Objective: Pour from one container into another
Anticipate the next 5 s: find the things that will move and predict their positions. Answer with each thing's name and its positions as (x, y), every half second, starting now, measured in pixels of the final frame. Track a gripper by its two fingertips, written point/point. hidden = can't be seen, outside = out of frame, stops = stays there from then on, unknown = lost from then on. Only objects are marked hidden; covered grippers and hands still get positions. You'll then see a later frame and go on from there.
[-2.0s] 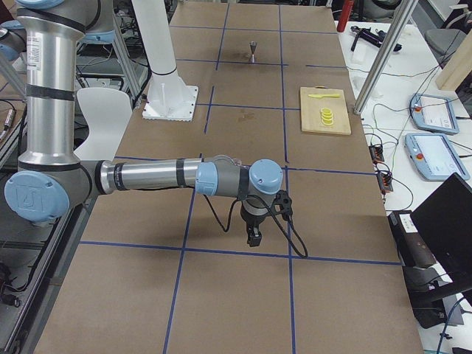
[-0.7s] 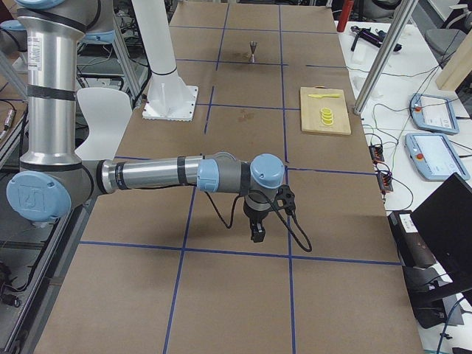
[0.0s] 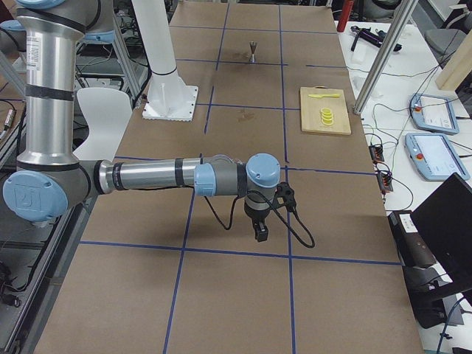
robot's left gripper: outside/(272, 4) (273, 13)/(272, 17) (266, 15)/(266, 19) (262, 23)/(262, 28) (254, 30)/(254, 36) (249, 36)/(250, 42) (248, 37)/(249, 44) (248, 43)/(248, 50) (247, 48)/(248, 56) (248, 51)/(248, 59) (248, 53)/(248, 60)
robot's right gripper: (251, 213)/(258, 237) (254, 211)/(263, 235) (255, 211)/(264, 234) (256, 210)/(265, 233) (257, 209)/(266, 232) stops

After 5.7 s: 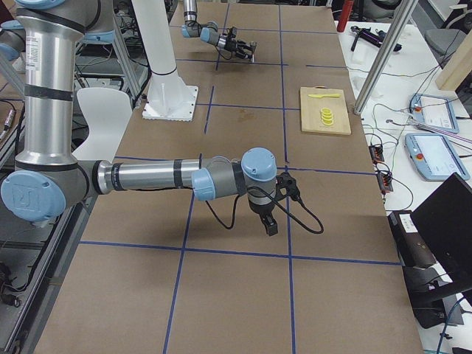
steel jigger: (253, 52) (253, 52) (253, 52) (253, 52) (253, 51) (253, 51) (255, 50) (258, 50) (261, 51) (263, 54) (264, 60)
robot's left gripper: (251, 53)/(250, 60) (253, 52)/(253, 59) (254, 52)/(254, 59) (255, 54)/(255, 59) (255, 56)/(255, 59) (256, 55)/(255, 56) (257, 52)/(257, 54) (261, 54)/(260, 56) (265, 54)/(264, 56) (265, 60)/(264, 62) (266, 67)/(264, 69)
robot's right gripper: (258, 209)/(270, 231) (259, 209)/(270, 231) (259, 209)/(270, 231) (259, 209)/(270, 231) (259, 209)/(270, 231) (259, 207)/(270, 230) (260, 207)/(271, 230) (263, 203)/(274, 225) (271, 188)/(283, 209) (270, 168)/(280, 188) (261, 154)/(269, 174)

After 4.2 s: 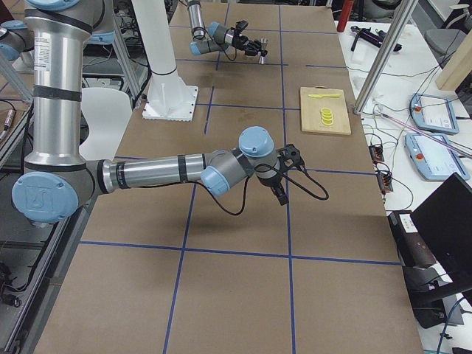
steel jigger: (263, 51) (264, 57) (265, 63) (266, 66) (266, 68) stops
robot's left gripper: (266, 55)/(264, 57) (265, 64)/(263, 66) (267, 69)/(265, 71) (269, 72)/(267, 74) stops
robot's right gripper: (272, 181)/(283, 201) (267, 162)/(276, 182) (256, 149)/(262, 168) (244, 144)/(248, 161) (236, 143)/(239, 158) (231, 148)/(232, 164) (230, 157)/(231, 172) (231, 159)/(231, 174) (231, 158)/(231, 172) (234, 158)/(234, 173) (237, 160)/(237, 174)

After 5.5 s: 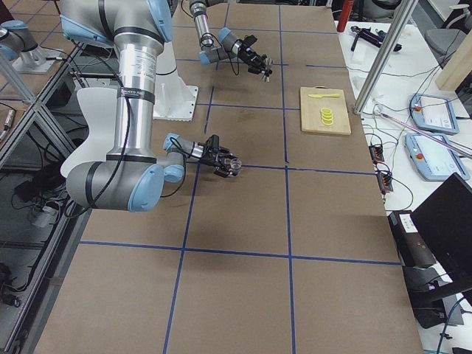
steel jigger: (267, 70) (267, 70) (267, 70) (267, 70) (267, 70) (266, 70) (263, 71) (259, 72) (256, 74) (254, 75) (252, 77)
small clear glass cup: (235, 167) (236, 166) (236, 165) (237, 159) (238, 147) (240, 133) (242, 111) (243, 88) (247, 73) (252, 65) (256, 60)
robot's left gripper: (270, 75)/(268, 77) (271, 75)/(268, 77) (271, 75)/(268, 77) (271, 75)/(268, 77) (271, 75)/(268, 77) (271, 75)/(268, 77) (267, 78)/(264, 80) (263, 79)/(260, 80) (258, 81)/(255, 82) (255, 83)/(252, 84) (255, 83)/(252, 85)
robot's right gripper: (238, 161)/(238, 174) (238, 161)/(238, 175) (239, 162)/(239, 174) (241, 162)/(241, 170) (243, 154)/(244, 161) (244, 133)/(245, 141) (245, 110)/(247, 117) (246, 86)/(248, 92) (249, 72)/(252, 77) (259, 63)/(262, 67) (258, 61)/(262, 64)

